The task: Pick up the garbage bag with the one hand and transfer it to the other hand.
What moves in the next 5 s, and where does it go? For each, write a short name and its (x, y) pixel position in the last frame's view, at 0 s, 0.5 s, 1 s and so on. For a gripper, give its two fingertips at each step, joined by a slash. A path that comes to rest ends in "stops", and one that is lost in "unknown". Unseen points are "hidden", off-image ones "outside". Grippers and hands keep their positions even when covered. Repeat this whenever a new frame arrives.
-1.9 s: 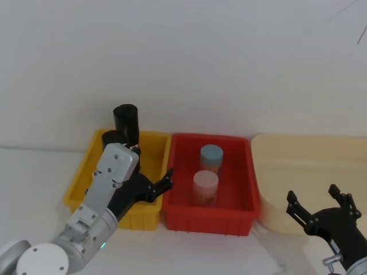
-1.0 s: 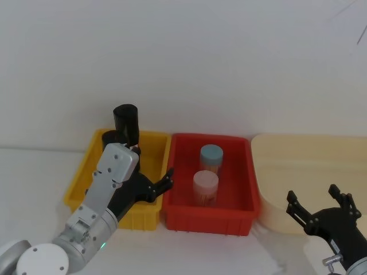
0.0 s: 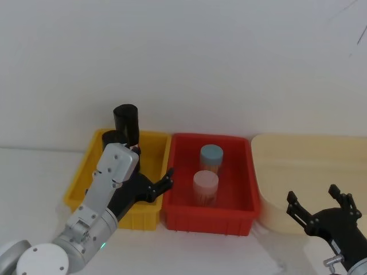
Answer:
pink-lidded toothpick jar: (205, 188) (205, 188) (205, 188) (205, 188) (205, 188) (205, 188) (206, 188) (206, 187) (208, 185) (211, 183) (227, 174)
robot's right gripper: (289, 194)/(329, 187) (282, 201)/(320, 188) (250, 209)/(285, 188) (226, 206)/(257, 182) (210, 198)/(239, 174) (200, 194)/(227, 171) (198, 185)/(225, 164) (195, 187)/(222, 166) (195, 186)/(217, 169) (197, 184)/(215, 171) (217, 160)/(238, 147)

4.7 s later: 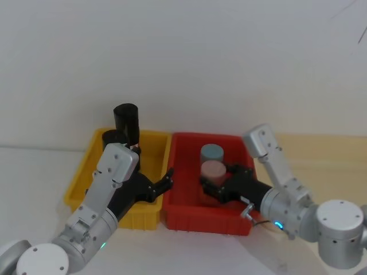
pink-lidded toothpick jar: (212, 182) (237, 168) (262, 154) (281, 147) (280, 167) (279, 182) stops
robot's left gripper: (139, 146)/(173, 167) (139, 146)/(173, 167) (139, 146)/(173, 167) (139, 146)/(173, 167) (139, 146)/(173, 167) (139, 146)/(173, 167) (139, 146)/(173, 167) (140, 145)/(174, 166) (139, 132)/(174, 153) (128, 135)/(166, 156) (92, 148)/(132, 165)
robot's right gripper: (201, 179)/(219, 165) (232, 141)/(254, 130) (261, 117)/(284, 107) (272, 143)/(295, 134) (275, 155)/(303, 144) (274, 160)/(308, 147) (278, 159)/(313, 148) (285, 161)/(320, 151) (287, 161)/(322, 152) stops

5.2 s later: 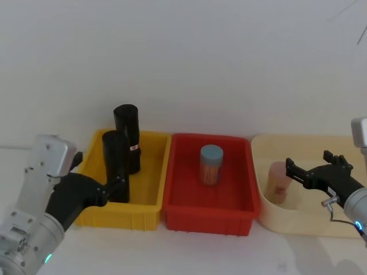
black garbage bag roll: (117, 166) (117, 166) (117, 166) (117, 166) (118, 166) (121, 159) (124, 151) (130, 134) (153, 113) (188, 109) (206, 110)
robot's left gripper: (83, 151)/(123, 167) (82, 151)/(119, 167) (90, 144)/(125, 160) (104, 140)/(135, 156) (117, 142)/(143, 156) (125, 145)/(141, 154) (128, 141)/(142, 149) (132, 109)/(147, 117) (158, 88)/(172, 96) (197, 87)/(211, 96) (215, 88)/(228, 96)

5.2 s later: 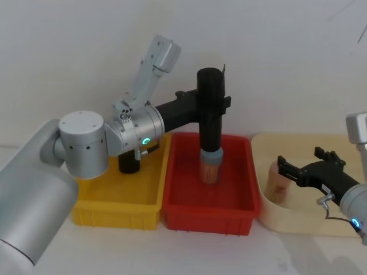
black garbage bag roll: (210, 110) (214, 110) (215, 110) (215, 110) (215, 110) (216, 110) (223, 110) (231, 110) (260, 111) (306, 112) (331, 116)
robot's left gripper: (218, 88)/(231, 96) (221, 88)/(235, 96) (222, 88)/(235, 96) (223, 88)/(236, 96) (223, 88)/(236, 96) (223, 88)/(236, 96) (221, 87)/(238, 97) (216, 84)/(243, 101) stops
robot's right gripper: (279, 160)/(314, 150) (248, 151)/(281, 138) (224, 145)/(255, 131) (206, 140)/(237, 127) (192, 136)/(222, 123) (186, 132)/(213, 122) (190, 129)/(205, 124) (200, 129)/(214, 124) (240, 130)/(254, 125) (290, 125)/(306, 122) (318, 143)/(335, 140)

